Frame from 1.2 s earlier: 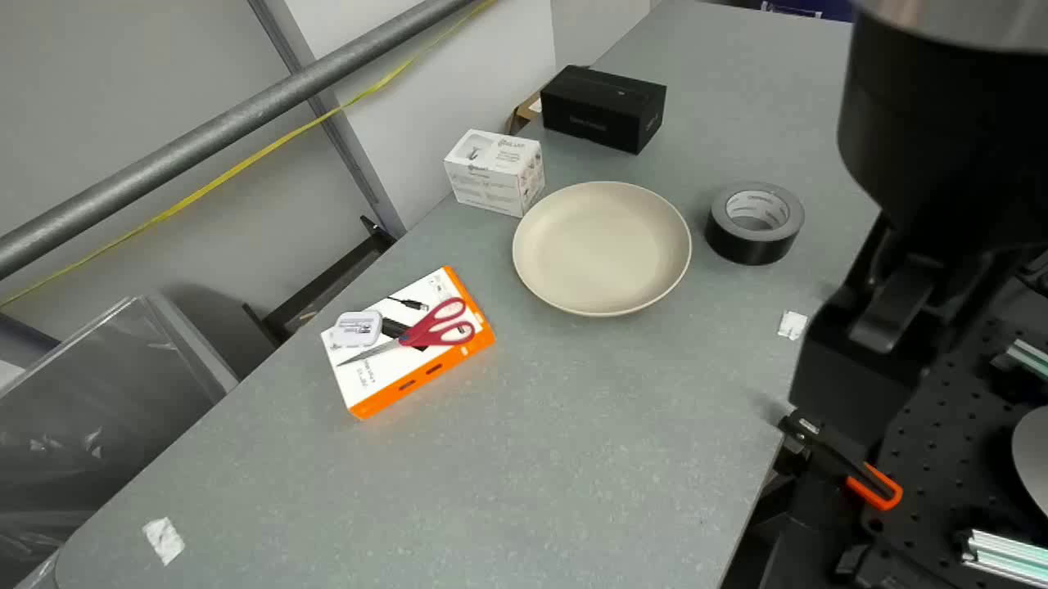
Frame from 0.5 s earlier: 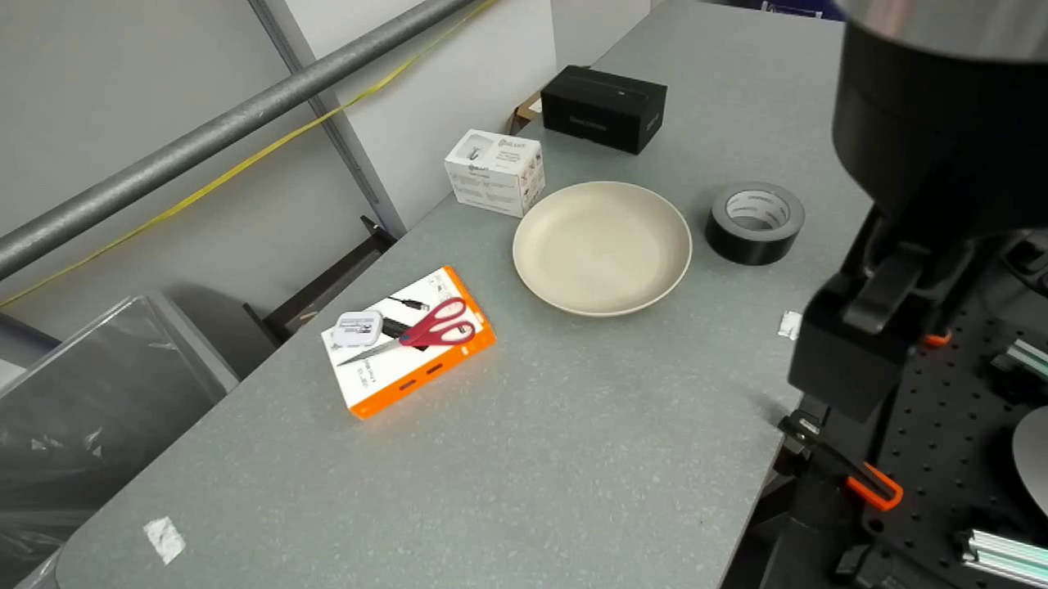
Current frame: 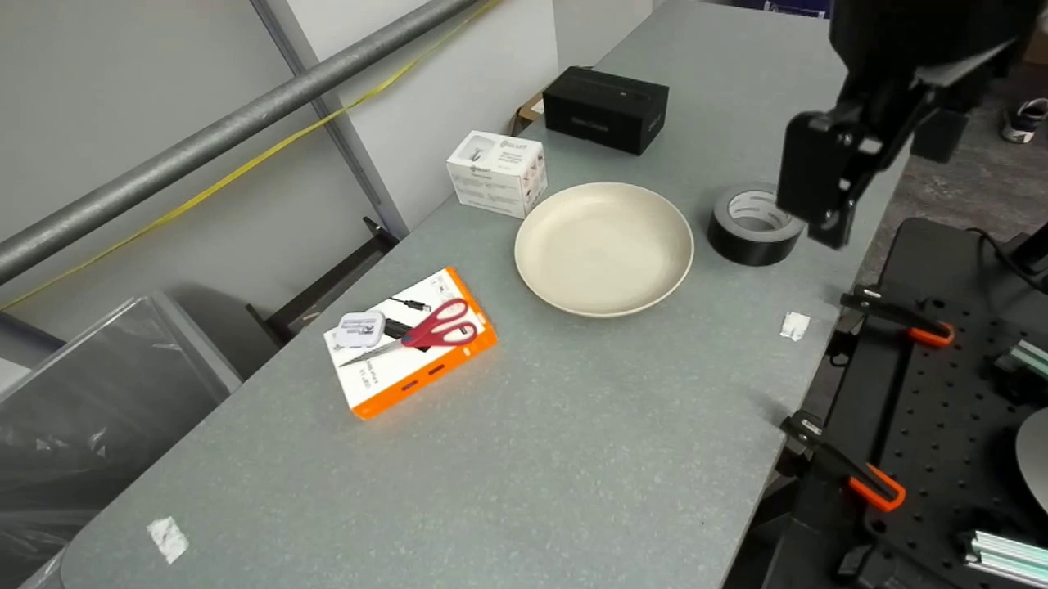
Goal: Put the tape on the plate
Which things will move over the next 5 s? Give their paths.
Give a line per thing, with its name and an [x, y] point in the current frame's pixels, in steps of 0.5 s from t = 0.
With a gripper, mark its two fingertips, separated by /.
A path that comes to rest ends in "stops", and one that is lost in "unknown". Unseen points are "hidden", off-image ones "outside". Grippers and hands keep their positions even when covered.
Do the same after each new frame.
black duct tape roll: [757, 223] [757, 223] [757, 223] [757, 223] [757, 223] [757, 223] [757, 223] [757, 223] [759, 219] [745, 192] [704, 166]
black robot gripper: [829, 242]/[930, 157] [820, 180]/[925, 128] [803, 175]/[903, 130] [764, 189]/[852, 152] [717, 209]/[789, 185] [720, 217]/[792, 193] [720, 227]/[791, 202] [720, 238]/[790, 212] [721, 240]/[792, 214] [705, 209]/[779, 184] [664, 180]/[738, 157]

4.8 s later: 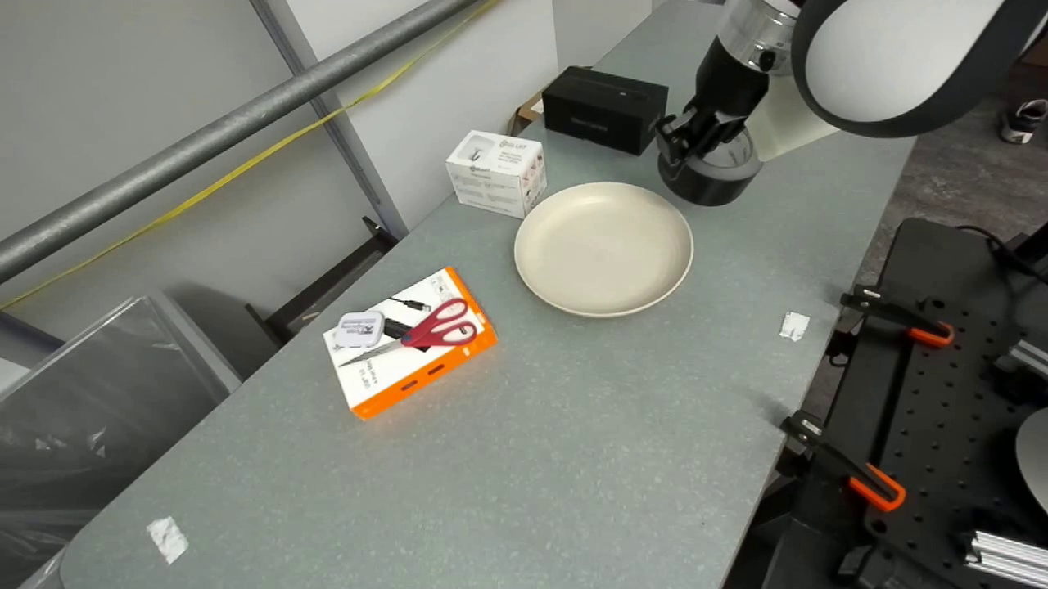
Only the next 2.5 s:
black duct tape roll: [711, 162] [694, 171] [662, 192] [612, 225] [589, 247] [586, 252]
black robot gripper: [671, 177]/[745, 154] [653, 184]/[728, 163] [623, 203]/[696, 183] [574, 237]/[644, 216] [551, 262]/[620, 239] [532, 269]/[626, 240]

